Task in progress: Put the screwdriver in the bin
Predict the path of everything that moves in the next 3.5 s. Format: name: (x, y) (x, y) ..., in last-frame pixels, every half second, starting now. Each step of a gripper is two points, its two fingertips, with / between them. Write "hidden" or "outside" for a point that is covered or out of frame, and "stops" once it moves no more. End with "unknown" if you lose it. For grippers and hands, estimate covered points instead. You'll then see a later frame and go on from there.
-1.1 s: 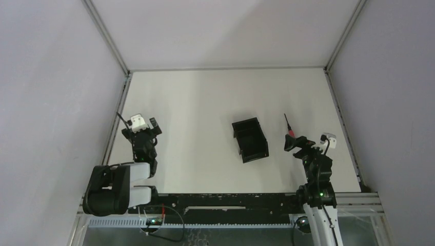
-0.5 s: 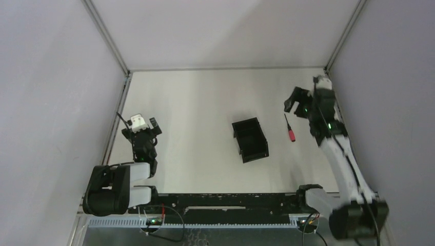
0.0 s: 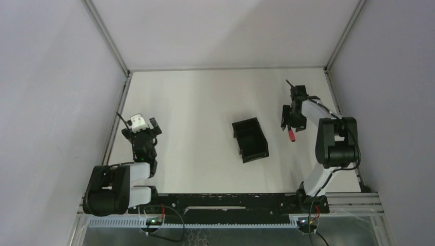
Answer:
red-handled screwdriver: (290, 129) (294, 126) (275, 116) (250, 133) (250, 142) stops
right black gripper: (283, 129)/(298, 130) (292, 127)/(297, 128) (272, 117)/(278, 116) (248, 135)/(252, 131) (246, 141)/(252, 138) (250, 133)/(261, 131) (277, 132)/(287, 135) (279, 137)/(289, 141)

